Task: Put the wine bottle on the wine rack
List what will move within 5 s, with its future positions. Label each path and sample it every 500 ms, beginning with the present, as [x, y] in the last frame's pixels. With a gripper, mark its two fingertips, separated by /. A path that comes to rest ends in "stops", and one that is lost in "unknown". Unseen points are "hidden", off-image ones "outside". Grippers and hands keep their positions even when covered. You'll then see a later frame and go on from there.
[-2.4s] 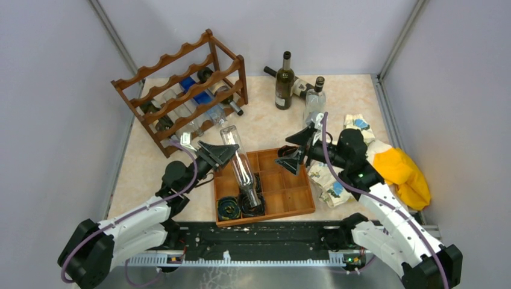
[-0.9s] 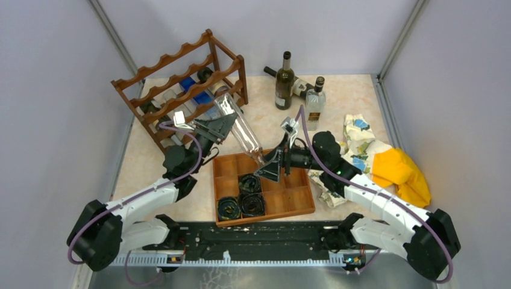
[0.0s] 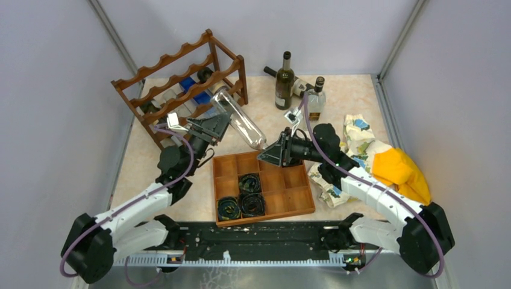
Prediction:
clear glass wine bottle: [242, 122] [246, 120] [248, 128] [245, 114] [248, 109] [246, 103] [241, 93] [233, 83] [226, 80] [219, 76] [217, 73]
robot's left gripper: [229, 118]/[230, 112] [216, 132]/[226, 124] [198, 97]/[218, 96] [205, 84]/[229, 90] [209, 78]/[233, 82] [206, 77]/[230, 80] [205, 76]/[229, 80] [203, 76]/[227, 80] [197, 75]/[222, 78] [193, 74]/[219, 77] [191, 72]/[216, 76]
robot's right gripper: [257, 154]/[260, 152] [263, 152]/[266, 149] [265, 152]/[268, 149] [260, 135]/[263, 133] [263, 129]/[267, 128] [260, 124]/[265, 123] [256, 113]/[260, 112] [245, 102]/[250, 101] [238, 97]/[243, 95] [233, 95]/[237, 94] [230, 93]/[235, 92]

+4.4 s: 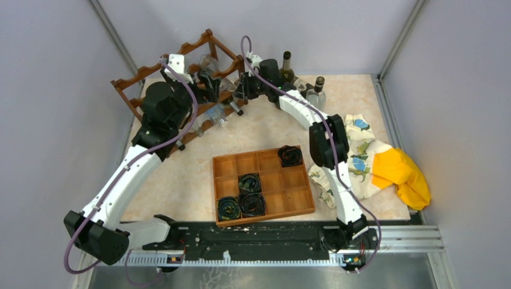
robot's left gripper: [194, 74]/[219, 77] [191, 73]/[217, 76] [189, 70]/[214, 74] [188, 65]/[214, 69] [189, 66]/[214, 70] [189, 66]/[215, 69] [189, 65]/[214, 68] [189, 65]/[215, 68] [189, 64]/[215, 67] [191, 64]/[216, 67] [194, 69]/[218, 73]
robot's right gripper: [233, 95]/[238, 94] [231, 92]/[235, 91] [228, 91]/[233, 91] [226, 89]/[230, 88] [224, 89]/[229, 88] [224, 89]/[229, 88] [224, 88]/[229, 88] [222, 87]/[229, 86] [221, 90]/[231, 86] [229, 92]/[239, 87] [233, 97]/[243, 88]

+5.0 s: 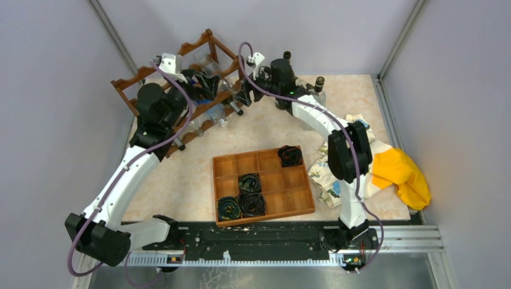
square clear bottle with black cap: [315, 106] [315, 106] [315, 106] [315, 106] [315, 107] [315, 107] [315, 110] [304, 106] [287, 130] [282, 139] [282, 139]
robot's left gripper: [195, 69]/[219, 74] [206, 86]/[225, 91] [223, 105]/[233, 107] [230, 112]/[236, 108] [232, 118]/[237, 114] [234, 124]/[237, 118] [239, 125]/[242, 119] [251, 128]/[256, 125] [247, 128]/[256, 146] [265, 134]/[269, 155] [272, 139]/[279, 158]
robot's right gripper: [233, 98]/[243, 88] [251, 108]/[257, 89] [293, 96]/[311, 76] [313, 90]/[334, 80] [310, 95]/[327, 88] [312, 89]/[322, 86] [319, 90]/[324, 88] [323, 81]/[329, 82] [308, 108]/[311, 111] [303, 114]/[305, 116] [302, 112]/[305, 114]

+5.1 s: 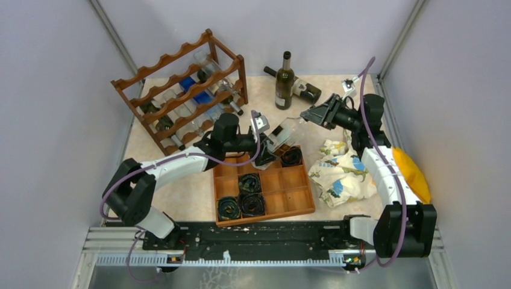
square clear bottle with black cap: [282, 140] [282, 147] [279, 154] [274, 159] [272, 160] [271, 161] [270, 162] [268, 160] [261, 137] [251, 129] [242, 124]
robot's left gripper: [273, 143]/[278, 157] [268, 148]/[271, 162] [260, 154]/[259, 170] [255, 155]/[253, 172] [254, 154]/[252, 172] [254, 154]/[252, 171] [253, 156]/[251, 173] [251, 136]/[255, 163] [226, 94]/[245, 115] [217, 72]/[241, 86] [208, 72]/[234, 85]
robot's right gripper: [302, 113]/[305, 115] [298, 120]/[308, 120] [289, 152]/[293, 136] [287, 170]/[289, 154] [290, 177]/[293, 163] [288, 177]/[289, 168] [290, 176]/[290, 171] [290, 178]/[291, 174] [280, 160]/[282, 156] [261, 152]/[265, 149] [256, 145]/[259, 143]

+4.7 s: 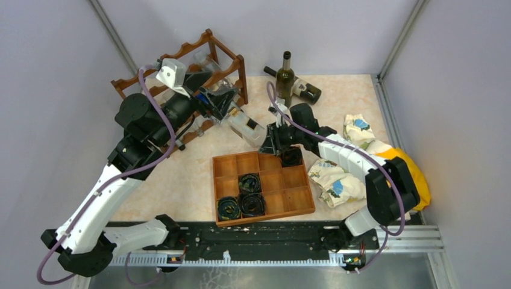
square clear bottle with black cap: [246, 126] [239, 122] [231, 119] [229, 112] [225, 107] [220, 100] [213, 90] [207, 82] [204, 79] stops
robot's left gripper: [212, 73]/[236, 87] [205, 68]/[232, 81] [205, 68]/[232, 81] [204, 70]/[231, 83] [201, 66]/[229, 80] [200, 65]/[228, 79] [199, 61]/[228, 70] [190, 54]/[221, 62] [185, 51]/[217, 59] [184, 49]/[217, 59] [179, 44]/[213, 54]
robot's right gripper: [259, 150]/[263, 148] [251, 145]/[255, 143] [244, 142]/[248, 140] [240, 136]/[244, 134] [235, 131]/[239, 129] [227, 123]/[231, 121] [225, 114]/[229, 113] [220, 109]/[224, 107] [214, 109]/[219, 107] [211, 108]/[216, 106] [209, 106]/[213, 104]

